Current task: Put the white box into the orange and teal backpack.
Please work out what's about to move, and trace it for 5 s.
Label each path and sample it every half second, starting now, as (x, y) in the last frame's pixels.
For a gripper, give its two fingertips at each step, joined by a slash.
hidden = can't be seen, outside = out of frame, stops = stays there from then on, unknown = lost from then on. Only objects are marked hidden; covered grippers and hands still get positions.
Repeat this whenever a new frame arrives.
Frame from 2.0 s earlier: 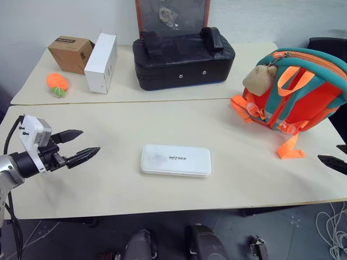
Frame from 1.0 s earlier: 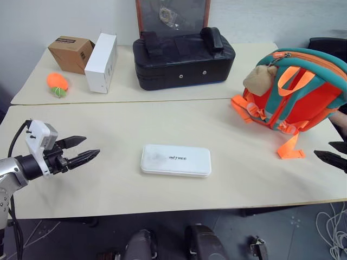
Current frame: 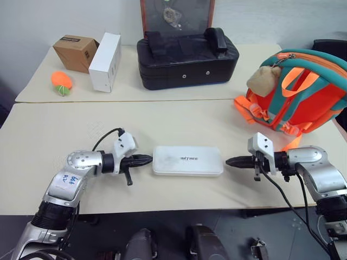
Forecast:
white flat box with logo: (188, 161) (190, 161) (192, 161) (195, 158) (181, 133) (163, 110) (152, 106) (152, 94) (170, 87) (171, 95) (167, 101)
orange and teal backpack: (300, 91) (301, 93) (303, 94) (301, 94) (303, 94) (300, 92) (298, 88) (282, 99) (247, 129) (246, 127) (247, 124)
beige plush zipper charm: (264, 81) (265, 82) (267, 83) (266, 82) (267, 82) (264, 81) (259, 71) (244, 88) (213, 129) (215, 130) (219, 129)
left gripper: (153, 159)/(152, 158) (143, 162)/(137, 157) (168, 157)/(162, 160) (187, 159)/(182, 162) (171, 139)/(167, 141) (155, 121)/(152, 123) (146, 117)/(143, 119) (146, 105)/(143, 107) (160, 100)/(155, 100) (158, 109)/(154, 107) (153, 116)/(150, 112)
right gripper: (226, 162)/(227, 161) (228, 164)/(230, 162) (227, 166)/(228, 164) (226, 166)/(228, 164) (246, 160)/(249, 154) (278, 111)/(298, 105) (250, 97)/(263, 97) (246, 115)/(253, 113) (239, 163)/(244, 158) (236, 159)/(242, 154) (238, 155)/(244, 151)

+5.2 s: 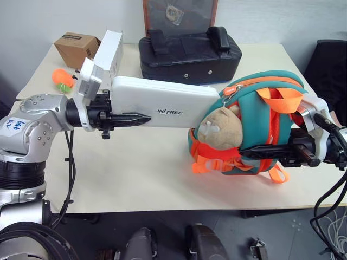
white flat box with logo: (165, 104) (167, 110) (149, 105) (168, 94) (188, 95) hidden hidden hidden hidden hidden hidden
orange and teal backpack: (247, 123) (249, 123) (247, 122) (250, 126) (253, 127) (251, 128) (240, 125) (237, 121) (234, 121) (231, 122) (228, 124)
beige plush zipper charm: (221, 129) (220, 131) (215, 131) (213, 128) (209, 125) (203, 126) (197, 130) (194, 124) (189, 118) (172, 110) (154, 117)
left gripper: (151, 118)/(149, 114) (153, 124)/(151, 119) (135, 118)/(134, 112) (156, 103)/(154, 98) (179, 100)/(176, 96) (214, 121)/(212, 115) (187, 132)/(186, 113) (195, 133)/(190, 104) (192, 126)/(187, 105) (172, 114)/(169, 102) (155, 120)/(151, 110)
right gripper: (239, 153)/(245, 149) (238, 154)/(243, 150) (235, 155)/(241, 151) (234, 162)/(240, 158) (230, 165)/(236, 160) (225, 165)/(231, 160) (219, 159)/(225, 155) (214, 152)/(220, 149) (213, 152)/(219, 148) (214, 152)/(220, 149) (217, 156)/(223, 153)

